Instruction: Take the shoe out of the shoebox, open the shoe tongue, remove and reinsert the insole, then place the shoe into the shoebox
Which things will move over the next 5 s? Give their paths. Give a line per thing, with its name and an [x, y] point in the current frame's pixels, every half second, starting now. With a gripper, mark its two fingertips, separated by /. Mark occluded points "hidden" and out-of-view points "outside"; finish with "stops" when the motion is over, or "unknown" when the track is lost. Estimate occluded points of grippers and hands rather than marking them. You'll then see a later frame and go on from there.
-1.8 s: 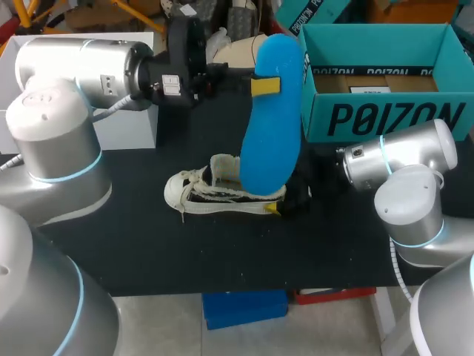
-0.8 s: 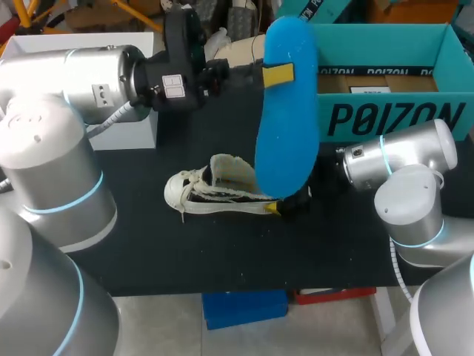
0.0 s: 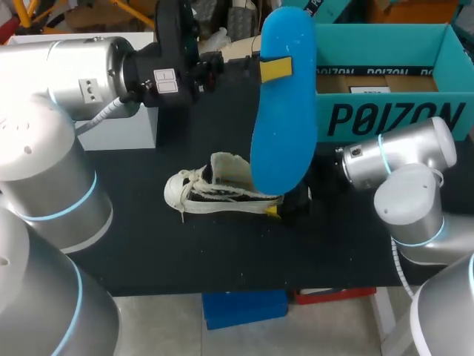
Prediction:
robot's right gripper: [264, 211]/[265, 182] [268, 209]/[269, 183] [266, 209]/[268, 182] [260, 207]/[261, 181] [254, 210]/[255, 183] [251, 210]/[252, 182] [259, 212]/[261, 183] [264, 213]/[269, 183] [271, 218]/[275, 188] [274, 216]/[277, 187] [280, 210]/[282, 182]

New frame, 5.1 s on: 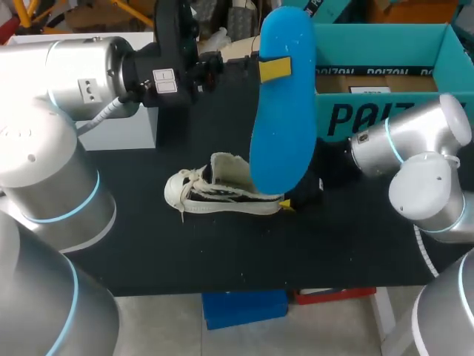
black and white sneaker: [225, 188] [225, 188] [225, 188] [225, 188] [225, 188] [225, 187] [230, 180] [246, 154] [245, 144] [246, 150] [244, 171]
robot's right gripper: [280, 205]/[282, 177] [266, 189]/[266, 163] [247, 181]/[246, 159] [239, 184]/[237, 163] [237, 185]/[237, 173] [238, 180]/[238, 179] [239, 177]/[239, 176] [265, 148]/[265, 148] [268, 142]/[269, 142] [267, 154]/[268, 154] [259, 175]/[263, 175]

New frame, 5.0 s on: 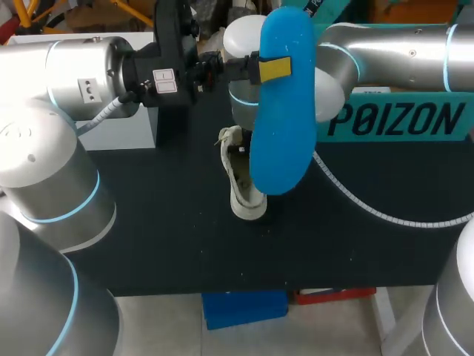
blue and white insole: [284, 102] [284, 102] [284, 102] [284, 102] [284, 102] [284, 102] [284, 102] [286, 116] [289, 133] [289, 156] [277, 188]
robot's left gripper: [289, 62]/[289, 64] [289, 62]/[289, 64] [289, 62]/[289, 64] [289, 62]/[289, 64] [289, 62]/[289, 64] [289, 62]/[289, 64] [289, 62]/[289, 64] [294, 91]/[294, 95] [296, 118]/[296, 121] [299, 133]/[299, 136] [277, 193]/[277, 197]
robot's right gripper: [259, 175]/[263, 175] [234, 158]/[264, 162] [236, 146]/[269, 150] [250, 140]/[277, 151] [269, 132]/[287, 152] [279, 126]/[283, 148] [279, 119]/[282, 141] stops

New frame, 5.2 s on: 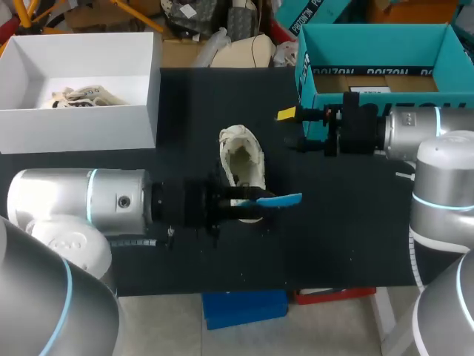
blue and white insole: [271, 202] [268, 203] [264, 204] [261, 205] [254, 191] [243, 163] [251, 150] stops
robot's left gripper: [279, 199]/[279, 202] [284, 208]/[284, 212] [270, 226]/[270, 228] [273, 225]/[273, 228] [264, 226]/[264, 228] [254, 192]/[254, 193] [261, 176]/[261, 177] stops
robot's right gripper: [277, 118]/[281, 141] [277, 118]/[281, 141] [277, 118]/[281, 141] [277, 118]/[281, 141] [277, 118]/[281, 141] [277, 118]/[281, 141] [277, 118]/[281, 141] [275, 127]/[276, 147] [266, 140]/[267, 149] [254, 139]/[255, 147] [252, 141]/[253, 142]

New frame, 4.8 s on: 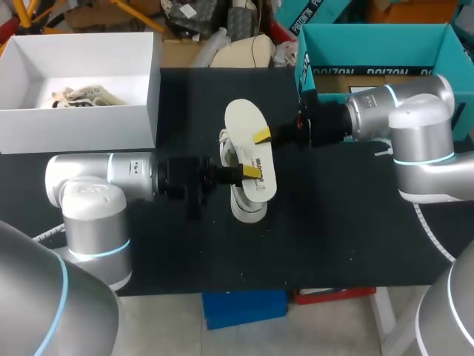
robot's left gripper: [260, 175]/[260, 176] [258, 171]/[255, 176] [249, 177]/[230, 180] [250, 184]/[223, 175] [265, 171]/[231, 171] [268, 167]/[228, 168] [276, 159]/[232, 167] [281, 163]/[239, 170] [276, 130]/[235, 137] [266, 98]/[228, 106] [266, 98]/[228, 106]

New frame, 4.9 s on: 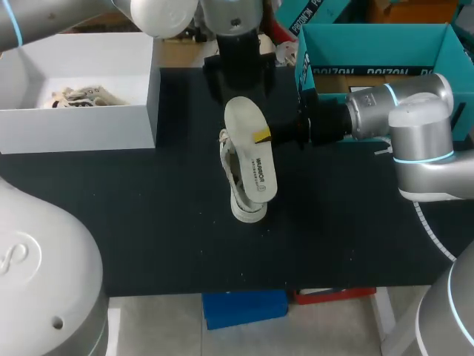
robot's left gripper: [266, 95]/[227, 103] [265, 124]/[225, 132] [272, 159]/[230, 167] [257, 156]/[216, 167] [239, 155]/[209, 171] [228, 156]/[212, 178] [211, 164]/[211, 192] [207, 171]/[209, 198] [213, 174]/[215, 201] [222, 169]/[224, 192] [243, 155]/[242, 173]

